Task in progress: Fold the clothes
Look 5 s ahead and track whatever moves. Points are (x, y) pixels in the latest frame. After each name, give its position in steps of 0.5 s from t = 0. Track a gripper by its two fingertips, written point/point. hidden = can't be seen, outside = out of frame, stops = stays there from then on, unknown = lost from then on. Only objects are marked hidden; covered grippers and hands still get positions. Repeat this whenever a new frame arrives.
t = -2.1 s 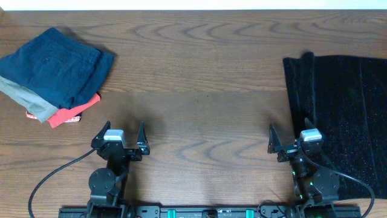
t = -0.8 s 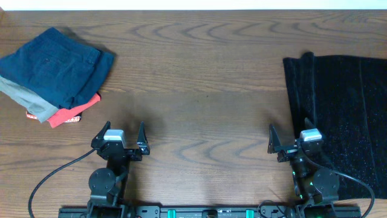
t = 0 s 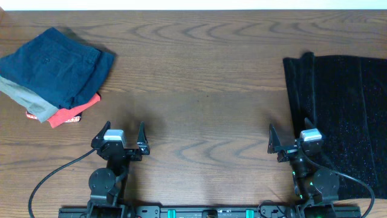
black buttoned garment: (343, 125) (343, 125) (343, 125) (343, 125) (342, 123) (323, 98) (317, 96) (317, 96) (306, 98) (284, 104) (270, 108)
robot's left gripper: (111, 122)/(142, 124) (120, 129)/(148, 130) (121, 133)/(149, 133) (129, 137)/(156, 136) (129, 137)/(156, 136) (129, 123)/(156, 123) (133, 122)/(159, 121) (137, 128)/(161, 120) (138, 129)/(161, 121) (139, 117)/(162, 110) (169, 122)/(190, 118)
robot's right gripper: (271, 124)/(304, 119) (273, 127)/(304, 124) (278, 126)/(310, 128) (297, 133)/(324, 140) (306, 142)/(308, 142) (264, 79)/(271, 83) (267, 112)/(292, 120) (268, 121)/(284, 123) (234, 121)/(252, 120) (204, 137)/(228, 131) (241, 113)/(270, 113)

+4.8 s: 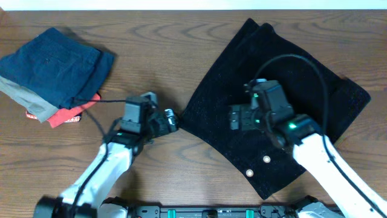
black buttoned garment: (270, 108) (270, 108) (255, 101) (239, 95) (229, 91) (228, 91) (228, 91) (228, 91) (228, 92) (224, 92) (218, 93)
robot's left gripper: (157, 122)/(179, 116) (188, 116)/(189, 116) (143, 66)/(161, 55) (146, 140)/(169, 126) (171, 160)/(196, 150) (181, 160)/(186, 157) (166, 150)/(167, 149) (176, 164)/(199, 148) (183, 162)/(194, 148) (177, 157)/(180, 153) (157, 152)/(164, 144)
robot's right gripper: (229, 112)/(257, 110) (252, 117)/(282, 118) (279, 114)/(310, 124) (298, 121)/(327, 137) (302, 121)/(330, 138) (302, 122)/(329, 139) (301, 126)/(329, 142) (301, 125)/(329, 142) (301, 125)/(329, 142) (301, 125)/(329, 142) (285, 132)/(311, 149)

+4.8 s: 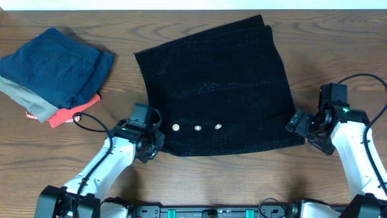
black buttoned garment: (218, 93) (218, 94) (217, 94) (215, 98) (218, 108) (222, 106) (223, 99) (220, 97) (216, 96) (215, 95) (213, 95)
robot's left gripper: (158, 146)/(161, 142) (156, 160)/(165, 149) (157, 158)/(165, 150) (160, 156)/(160, 155) (153, 160)/(153, 160) (149, 147)/(150, 146) (146, 111)/(146, 111) (138, 97)/(138, 97) (137, 96)/(138, 95) (135, 96)/(136, 95) (120, 106)/(134, 88)
robot's right gripper: (291, 128)/(317, 145) (274, 130)/(297, 146) (279, 135)/(292, 145) (285, 145)/(287, 147) (302, 143)/(303, 144) (310, 124)/(311, 124) (289, 85)/(290, 86) (273, 72)/(274, 72) (270, 67)/(273, 68) (270, 64)/(274, 65) (270, 63)/(283, 66)

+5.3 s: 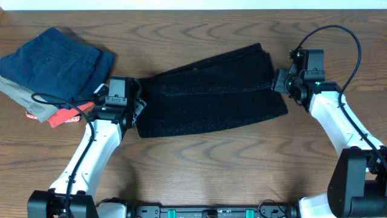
black buttoned garment: (213, 95) (213, 95) (214, 104) (216, 113) (218, 122) (218, 122) (218, 122) (218, 122) (218, 122) (219, 119) (220, 115)
robot's left gripper: (119, 119)/(135, 102) (123, 125)/(141, 108) (131, 135)/(147, 122) (130, 150)/(148, 139) (125, 141)/(145, 130) (125, 140)/(144, 129) (125, 141)/(144, 129) (125, 141)/(144, 129) (125, 141)/(144, 129) (125, 141)/(144, 129) (127, 131)/(146, 119)
robot's right gripper: (275, 78)/(290, 82) (269, 94)/(285, 97) (275, 106)/(275, 106) (283, 133)/(283, 133) (276, 113)/(293, 114) (270, 123)/(285, 123) (258, 109)/(277, 125) (265, 116)/(270, 125) (267, 109)/(267, 109) (263, 72)/(263, 72) (266, 80)/(275, 84)

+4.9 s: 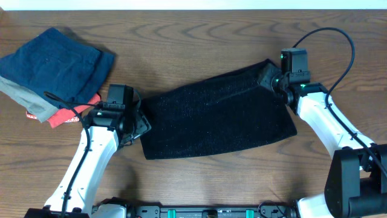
black buttoned garment: (220, 115) (220, 115) (220, 115) (220, 116) (220, 115) (220, 114) (221, 113) (223, 113) (223, 113) (212, 115) (206, 117)
robot's left gripper: (126, 136)/(145, 124) (135, 111)/(152, 100) (140, 122)/(156, 112) (140, 120)/(157, 109) (140, 120)/(157, 109) (141, 120)/(158, 110) (135, 114)/(157, 105) (147, 122)/(165, 115) (160, 121)/(161, 121) (148, 113)/(150, 113) (156, 101)/(157, 100)
robot's right gripper: (262, 73)/(273, 80) (270, 96)/(277, 98) (277, 128)/(277, 128) (267, 108)/(272, 110) (253, 76)/(258, 76) (254, 79)/(269, 80) (267, 71)/(288, 74) (269, 91)/(289, 94) (271, 96)/(286, 97) (235, 116)/(238, 115) (179, 136)/(182, 134)

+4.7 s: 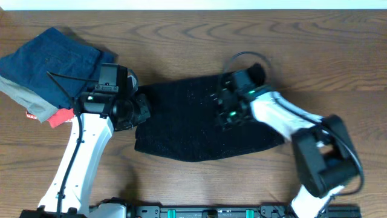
black buttoned garment: (208, 116) (204, 118) (201, 119) (201, 119) (207, 123) (210, 127) (211, 127) (213, 126) (216, 126) stops
robot's left gripper: (148, 113)/(149, 112) (158, 100)/(159, 99) (159, 100)/(160, 100) (160, 101)/(161, 100) (204, 109)/(205, 109) (221, 122)/(234, 121) (178, 97)/(192, 93) (174, 113)/(188, 109) (187, 147)/(202, 146) (186, 145)/(202, 143) (189, 98)/(204, 96)
robot's right gripper: (211, 128)/(214, 127) (175, 137)/(180, 135) (235, 114)/(243, 113) (252, 119)/(259, 119) (240, 123)/(247, 122) (238, 125)/(248, 124) (263, 100)/(277, 101) (231, 117)/(241, 115) (235, 111)/(246, 109) (235, 111)/(250, 109) (228, 127)/(239, 125)

